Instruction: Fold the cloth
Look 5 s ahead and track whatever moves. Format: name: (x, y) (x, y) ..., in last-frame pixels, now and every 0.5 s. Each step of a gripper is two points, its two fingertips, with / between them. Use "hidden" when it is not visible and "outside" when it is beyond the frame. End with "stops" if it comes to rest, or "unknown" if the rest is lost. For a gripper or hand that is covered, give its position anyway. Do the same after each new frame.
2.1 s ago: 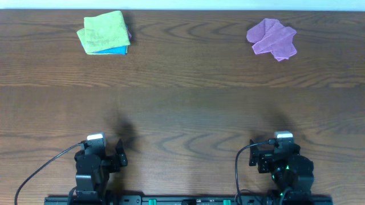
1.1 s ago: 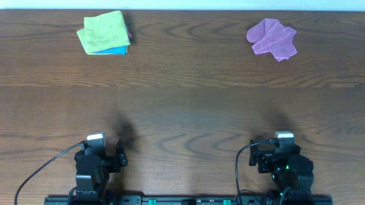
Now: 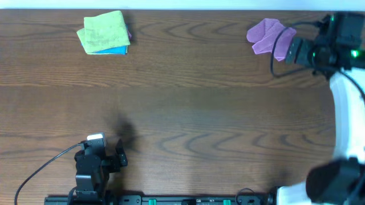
purple cloth: (273, 39) (273, 39) (273, 39) (272, 38) (270, 38) (262, 46) (248, 59) (213, 82) (193, 96) (197, 98) (203, 100)
robot's left gripper: (92, 145)/(120, 141) (92, 145)/(120, 141) (92, 145)/(120, 141) (92, 145)/(120, 141) (92, 145)/(120, 141) (92, 145)/(120, 141) (92, 145)/(120, 141) (92, 145)/(120, 141) (92, 145)/(120, 141) (92, 145)/(120, 141) (100, 136)/(127, 135)
robot's right gripper: (289, 49)/(319, 57) (283, 35)/(309, 42) (268, 32)/(289, 36) (248, 39)/(267, 42) (253, 43)/(267, 46) (262, 47)/(262, 47) (253, 39)/(253, 39) (206, 75)/(206, 75) (172, 99)/(172, 99) (238, 70)/(262, 62) (236, 82)/(257, 82)

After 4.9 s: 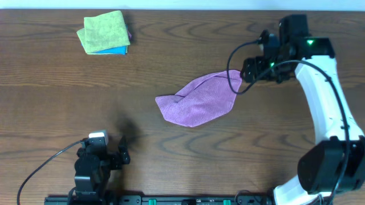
purple cloth: (203, 100) (203, 100) (203, 100) (203, 100) (209, 92) (223, 73) (225, 68) (225, 68) (226, 69) (227, 71) (230, 76)
robot's left gripper: (96, 139)/(124, 138) (105, 132)/(132, 132) (142, 116)/(161, 116) (149, 117)/(165, 116) (149, 116)/(165, 115) (148, 115)/(164, 114) (147, 107)/(164, 107) (147, 105)/(164, 106) (147, 105)/(164, 106) (144, 108)/(161, 103) (144, 104)/(161, 98)
robot's right gripper: (240, 76)/(263, 76) (230, 84)/(250, 84) (230, 77)/(247, 77) (232, 77)/(245, 77) (237, 74)/(239, 74) (246, 40)/(246, 40) (240, 51)/(262, 53) (241, 69)/(258, 76) (239, 78)/(250, 85) (245, 86)/(245, 86) (253, 76)/(276, 86)

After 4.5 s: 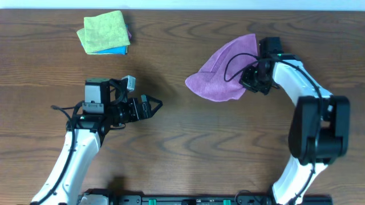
purple cloth: (227, 71) (230, 76) (234, 82) (234, 82) (230, 76) (228, 76) (228, 76) (228, 76) (208, 69) (186, 67) (186, 67)
robot's left gripper: (144, 108)/(161, 103) (144, 104)/(161, 98) (145, 103)/(162, 98) (153, 98)/(170, 95) (154, 95)/(171, 92) (154, 95)/(171, 92) (154, 94)/(171, 91) (154, 93)/(171, 90) (153, 92)/(171, 90) (151, 91)/(169, 89) (143, 89)/(160, 84)
robot's right gripper: (245, 86)/(245, 86) (253, 76)/(276, 86) (254, 92)/(270, 100) (222, 68)/(234, 73) (213, 62)/(224, 66) (211, 69)/(221, 73) (215, 67)/(229, 70) (214, 67)/(226, 70) (197, 61)/(207, 63) (168, 63)/(178, 63) (204, 58)/(218, 61)

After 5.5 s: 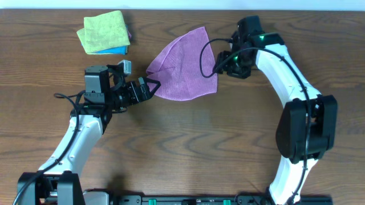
purple cloth: (186, 67) (186, 67) (185, 67) (184, 65) (185, 69) (187, 70) (188, 70) (190, 64) (191, 58) (192, 66) (192, 74)
robot's left gripper: (144, 89)/(159, 84) (144, 90)/(159, 84) (142, 98)/(158, 90) (135, 103)/(153, 93) (152, 99)/(170, 92) (165, 100)/(183, 92) (169, 98)/(186, 89) (181, 86)/(181, 86) (161, 51)/(161, 51) (158, 52)/(159, 52) (158, 64)/(159, 64)
robot's right gripper: (214, 71)/(228, 74) (211, 80)/(224, 84) (209, 84)/(212, 85) (208, 80)/(208, 80) (209, 46)/(209, 46) (211, 45)/(211, 45) (212, 45)/(212, 45) (212, 46)/(212, 46) (216, 51)/(216, 51) (230, 67)/(230, 67) (240, 73)/(240, 73)

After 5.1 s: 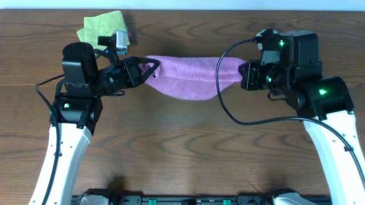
purple cloth: (192, 75) (193, 85) (195, 96) (193, 93) (189, 83) (185, 74) stops
robot's left gripper: (158, 62)/(158, 62) (158, 86)/(158, 86) (157, 100)/(157, 100) (155, 84)/(156, 84) (145, 50)/(162, 42) (146, 57)/(163, 49) (142, 67)/(161, 60) (138, 65)/(159, 58) (138, 65)/(158, 58) (138, 64)/(158, 57) (139, 61)/(158, 53)
robot's right gripper: (239, 67)/(239, 67) (240, 96)/(240, 96) (240, 97)/(240, 97) (231, 78)/(231, 78) (214, 50)/(235, 49) (217, 84)/(237, 84) (210, 87)/(227, 89) (207, 56)/(221, 60) (206, 42)/(217, 47) (206, 47)/(216, 54) (209, 45)/(217, 51)

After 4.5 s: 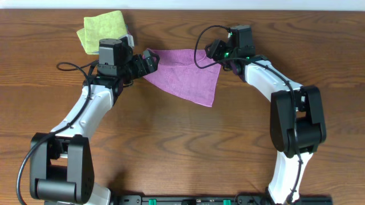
purple cloth: (185, 74) (185, 74) (185, 74) (185, 74) (185, 74) (185, 74) (185, 74) (185, 74) (181, 61) (187, 37) (191, 35)
robot's left gripper: (138, 64)/(158, 57) (139, 61)/(158, 53) (139, 61)/(158, 53) (138, 63)/(158, 55) (141, 64)/(155, 57) (146, 63)/(158, 54) (150, 61)/(160, 53) (156, 57)/(157, 57) (159, 23)/(159, 22) outside (160, 34)/(160, 33)
robot's right gripper: (206, 47)/(216, 54) (209, 45)/(217, 51) (209, 46)/(216, 51) (211, 52)/(212, 52) (209, 52)/(209, 52) (208, 53)/(208, 53) (207, 53)/(207, 53) (207, 53)/(207, 53) (217, 39)/(217, 39) outside (230, 40)/(230, 40)

